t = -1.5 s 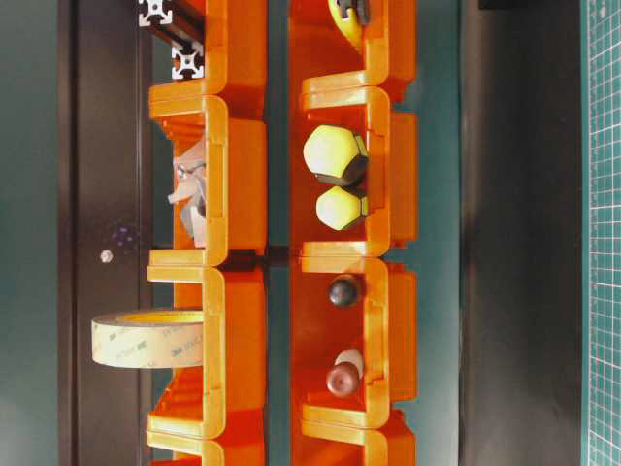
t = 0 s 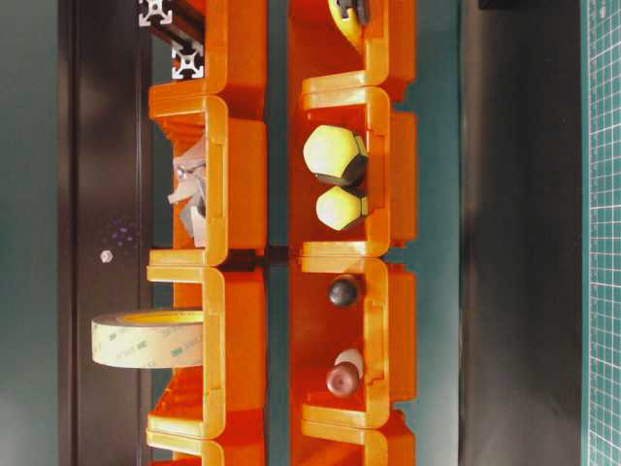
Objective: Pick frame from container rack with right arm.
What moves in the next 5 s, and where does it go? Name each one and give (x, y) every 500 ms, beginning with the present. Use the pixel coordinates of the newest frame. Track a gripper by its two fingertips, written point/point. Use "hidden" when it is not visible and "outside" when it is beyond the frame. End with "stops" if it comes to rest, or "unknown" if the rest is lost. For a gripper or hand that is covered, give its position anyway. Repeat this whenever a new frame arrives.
black aluminium extrusion frame: (186, 34) (186, 34) (186, 34) (186, 34) (186, 34) (182, 31) (171, 24) (160, 17) (88, 18) (64, 33) (294, 69)

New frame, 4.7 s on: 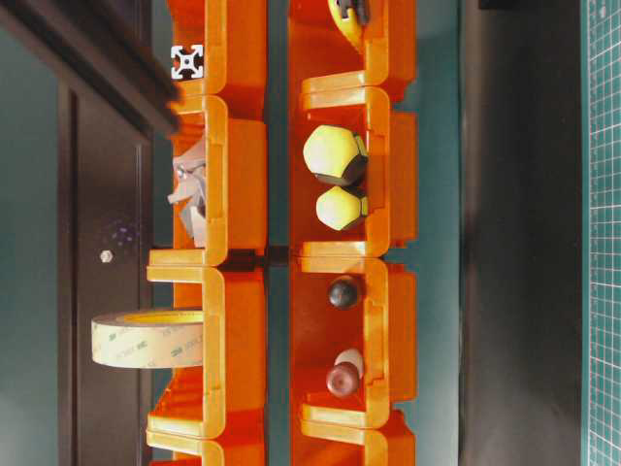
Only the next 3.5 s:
black aluminium extrusion frame: (76, 41) (435, 87) (569, 203) (596, 240) (615, 206) hidden hidden hidden
black two-finger gripper: outside outside (513, 184)/(580, 132) (566, 251)/(601, 207) (617, 254)/(619, 214) outside outside (458, 194)/(592, 163)

